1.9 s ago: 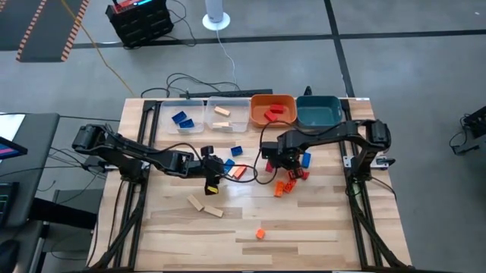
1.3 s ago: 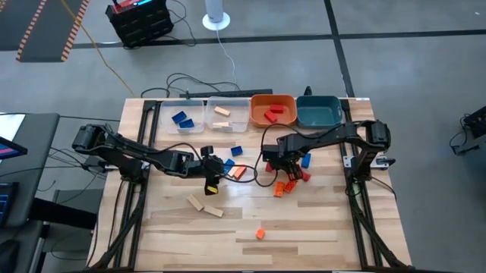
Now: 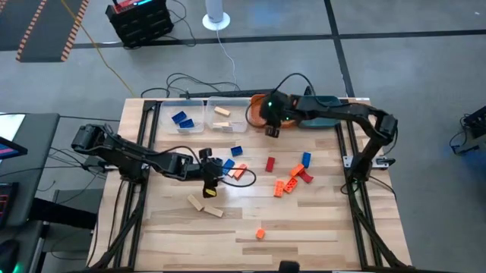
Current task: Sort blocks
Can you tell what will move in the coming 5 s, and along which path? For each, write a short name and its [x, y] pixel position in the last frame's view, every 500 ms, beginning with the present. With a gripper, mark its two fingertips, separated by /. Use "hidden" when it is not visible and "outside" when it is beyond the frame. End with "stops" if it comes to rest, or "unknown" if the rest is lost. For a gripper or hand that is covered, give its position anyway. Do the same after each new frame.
orange brick: [297, 170] [297, 170] [297, 170] hidden hidden hidden hidden hidden hidden hidden [317, 119]
robot's left gripper: [222, 168]/[223, 178] [221, 169]/[222, 179] [221, 170]/[223, 179] [226, 170]/[227, 180] [226, 176]/[227, 185] [216, 165]/[218, 176] stops
robot's right gripper: [265, 121]/[267, 114] [269, 122]/[272, 114] [282, 145]/[283, 135] [294, 177]/[292, 167] [296, 175]/[293, 166] [297, 177]/[294, 168] [294, 173]/[292, 168] [293, 125]/[296, 119] [308, 111]/[313, 108] [309, 116]/[315, 111] [291, 146]/[294, 138]

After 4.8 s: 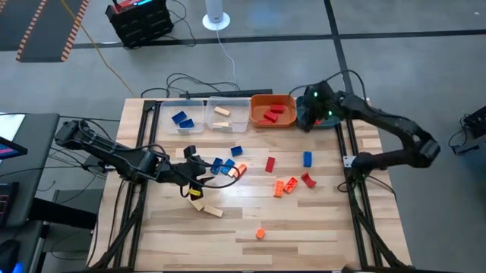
robot's right gripper: [299, 119]/[305, 113] [289, 177]/[288, 167] [291, 187]/[289, 173] [294, 194]/[288, 181] [295, 193]/[289, 181] [297, 192]/[297, 178] [298, 193]/[299, 180] [299, 190]/[299, 182] [298, 138]/[301, 130] [312, 110]/[318, 105] [308, 115]/[315, 109]

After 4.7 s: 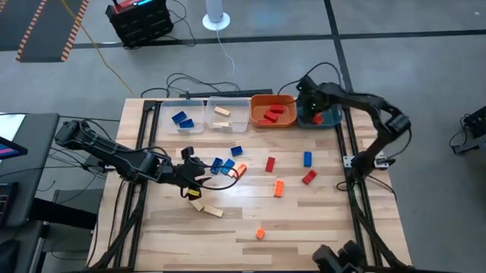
red brick: [309, 177] [309, 177] [309, 177] hidden hidden hidden hidden hidden hidden [268, 111] [267, 112]
robot's right gripper: [309, 113]/[315, 108] [308, 113]/[315, 106] [288, 162]/[285, 151] [291, 185]/[285, 176] [307, 183]/[309, 172] [306, 182]/[311, 174] [308, 181]/[310, 178] [290, 167]/[291, 164] [264, 122]/[265, 119] [265, 115]/[268, 112] [269, 130]/[273, 122]

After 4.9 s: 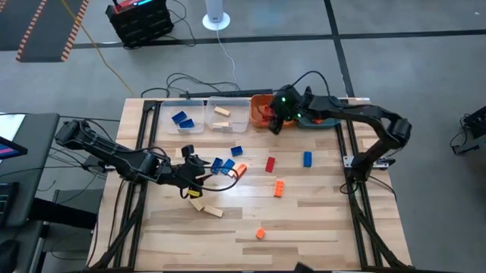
blue brick: [308, 159] [308, 159] hidden hidden hidden hidden [283, 163] [282, 164] [280, 162] [269, 165] [252, 171]
robot's left gripper: [210, 164]/[213, 174] [210, 165]/[212, 176] [210, 166]/[212, 177] [210, 167]/[212, 177] [210, 167]/[212, 177] [210, 167]/[212, 177] [209, 168]/[211, 178] [209, 167]/[211, 177] [208, 167]/[211, 177] [214, 167]/[212, 177] [226, 169]/[225, 180]
robot's right gripper: [266, 121]/[271, 114] [296, 160]/[300, 152] [318, 166]/[317, 156] [317, 161]/[313, 152] [293, 162]/[291, 153] [285, 170]/[282, 160] [284, 168]/[281, 158] [286, 169]/[282, 157] [285, 167]/[282, 160] [267, 159]/[267, 152] [252, 178]/[250, 170]

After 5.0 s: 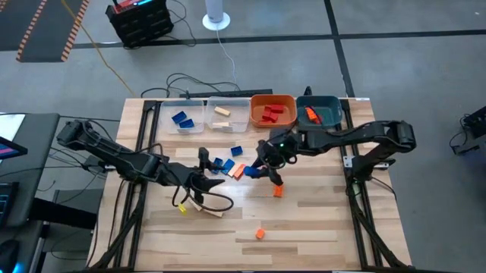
blue brick: [252, 171] [245, 177] [237, 182] [224, 170] [202, 141] [186, 117] [180, 109] [180, 108] [181, 116] stops
robot's left gripper: [226, 169]/[225, 180] [238, 179]/[235, 189] [239, 179]/[237, 185] [231, 175]/[230, 179] [200, 138]/[202, 142] [182, 116]/[185, 119] [178, 111]/[181, 114] [178, 114]/[184, 119] [184, 116]/[189, 122] [200, 136]/[203, 143] [210, 166]/[212, 173]
robot's right gripper: [252, 178]/[250, 170] [239, 186]/[237, 179] [237, 189]/[234, 181] [255, 179]/[253, 169] [268, 167]/[269, 156] [271, 175]/[273, 165] [268, 186]/[268, 175] [267, 187]/[267, 175] [265, 179]/[266, 167] [265, 171]/[267, 159] [267, 170]/[270, 159]

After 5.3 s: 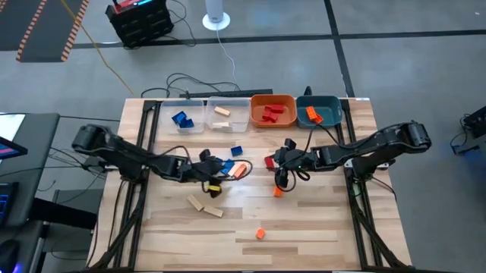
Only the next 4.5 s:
orange brick: [240, 171] [240, 171] [240, 171] [241, 171] [238, 159] [242, 162] [245, 169] stops
robot's left gripper: [227, 168]/[230, 176] [243, 167]/[247, 176] [241, 166]/[245, 177] [242, 170]/[244, 173] [236, 149]/[238, 154] [245, 165]/[245, 170] [248, 168]/[248, 173] [247, 168]/[247, 174] [247, 168]/[247, 174] [245, 163]/[245, 175]
robot's right gripper: [266, 168]/[269, 157] [266, 168]/[270, 157] [266, 168]/[269, 157] [266, 168]/[269, 157] [263, 168]/[266, 156] [258, 167]/[260, 155] [256, 175]/[257, 162] [245, 175]/[247, 162] [245, 173]/[245, 166] [249, 173]/[249, 166]

